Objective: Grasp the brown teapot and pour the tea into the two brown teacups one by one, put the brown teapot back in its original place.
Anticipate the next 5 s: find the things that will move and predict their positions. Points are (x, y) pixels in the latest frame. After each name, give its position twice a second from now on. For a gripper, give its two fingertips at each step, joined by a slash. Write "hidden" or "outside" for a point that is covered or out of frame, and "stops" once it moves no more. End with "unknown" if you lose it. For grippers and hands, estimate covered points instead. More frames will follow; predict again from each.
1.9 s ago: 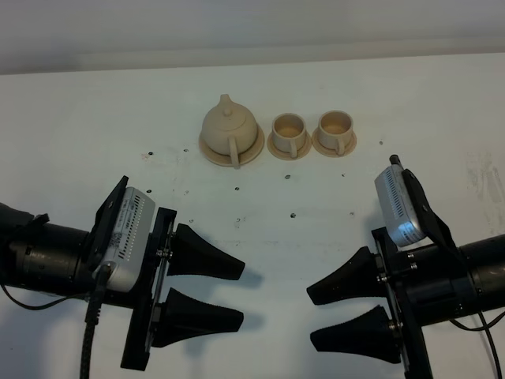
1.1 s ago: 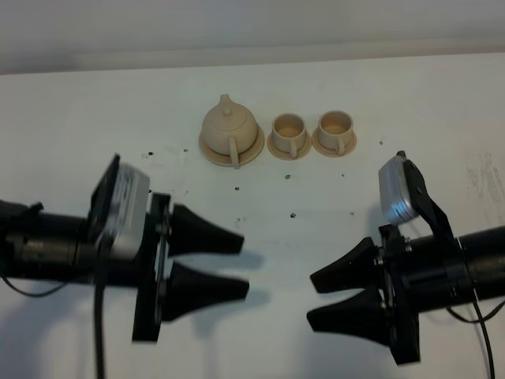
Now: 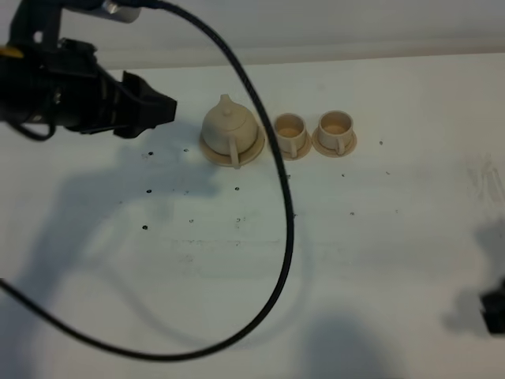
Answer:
left gripper: (175, 104)/(174, 115) (192, 110)/(191, 124) (208, 116)/(209, 132) (206, 123)/(219, 139) (191, 132)/(223, 144) (205, 157)/(244, 162) (209, 155)/(248, 155) (210, 156)/(248, 154) (214, 158)/(245, 155) (221, 154)/(241, 153) (222, 153)/(241, 152)

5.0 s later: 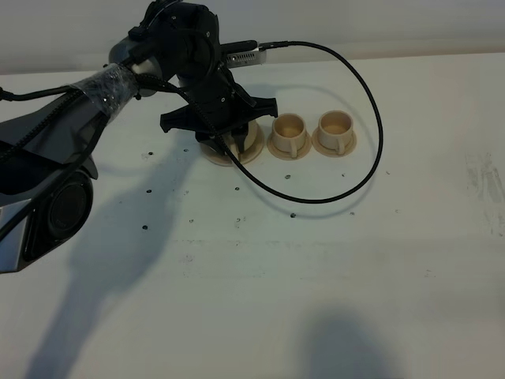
brown teapot: (230, 129) (230, 129) (231, 129) (229, 127) (219, 123) (219, 107) (228, 101) (244, 101) (255, 101) (263, 95) (267, 82)
left gripper: (223, 153)/(241, 152) (227, 154)/(239, 153) (221, 155)/(232, 155) (213, 153)/(224, 154) (201, 146)/(210, 147) (197, 126)/(206, 129) (201, 119)/(209, 123) (212, 118)/(220, 122) (221, 111)/(228, 116) (229, 101)/(235, 106) (236, 85)/(240, 92)

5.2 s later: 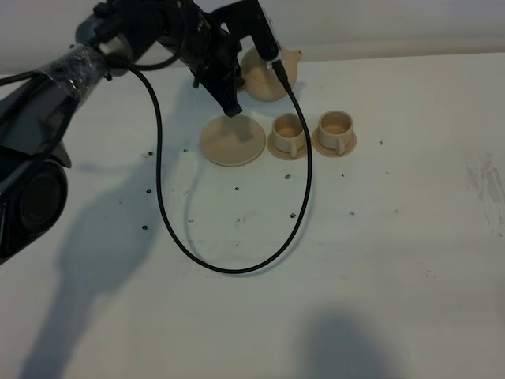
brown teapot: (268, 74) (289, 71) (305, 80) (298, 77) (302, 81) (301, 83) (303, 85) (305, 84) (308, 82) stops
left gripper: (239, 77)/(243, 84) (259, 73)/(263, 81) (275, 78)/(277, 86) (268, 73)/(269, 81) (275, 73)/(275, 81) (277, 70)/(274, 78) (281, 68)/(278, 76) (285, 66)/(281, 73) (290, 63)/(285, 70) (292, 60)/(287, 67) (294, 59)/(288, 65)

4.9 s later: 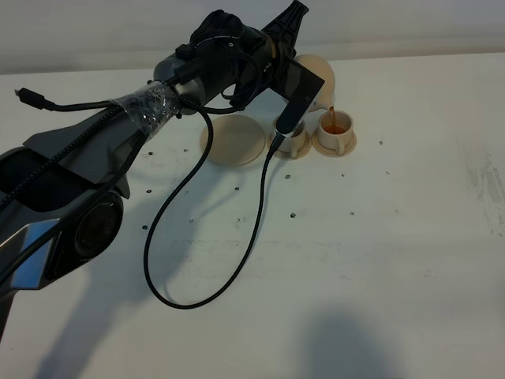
left gripper: (293, 60)/(287, 66) (298, 55)/(292, 61) (299, 56)/(294, 62) (301, 58)/(295, 64) (301, 57)/(296, 62) (301, 54)/(296, 59) (301, 53)/(295, 58) (298, 58)/(293, 63) (296, 62)/(291, 68) (296, 64)/(290, 71) (287, 61)/(283, 68)

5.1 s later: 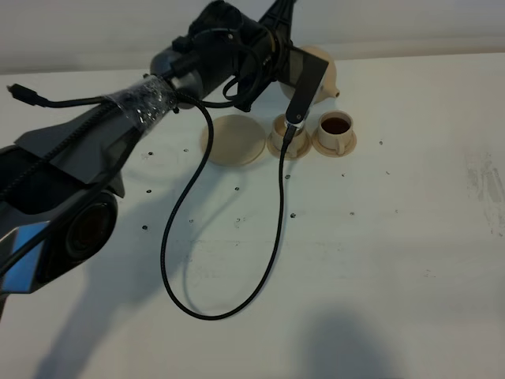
brown teapot: (309, 75) (290, 91) (296, 110) (302, 126) (309, 134) (305, 157) (305, 150) (300, 141) (255, 119) (225, 100) (227, 91)
left gripper: (286, 61)/(282, 68) (259, 90)/(260, 98) (262, 122)/(268, 128) (266, 139)/(273, 145) (273, 149)/(280, 154) (270, 171)/(277, 176) (269, 164)/(276, 169) (262, 155)/(269, 160) (217, 129)/(223, 135) (188, 107)/(194, 114) (194, 93)/(197, 101)

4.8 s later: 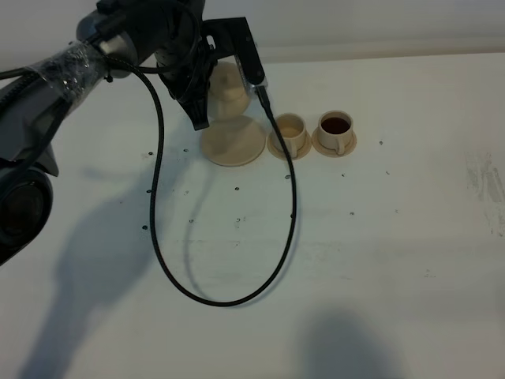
brown teapot: (222, 91) (235, 91) (249, 87) (258, 96) (257, 95) (258, 94) (259, 94) (260, 93) (260, 91) (264, 88) (269, 84)
left gripper: (187, 95)/(191, 103) (203, 90)/(205, 98) (220, 82)/(220, 90) (232, 86)/(230, 94) (233, 82)/(230, 90) (236, 79)/(232, 86) (240, 75)/(235, 81) (242, 72)/(237, 78) (245, 69)/(239, 76) (250, 67)/(244, 72) (255, 63)/(250, 68)

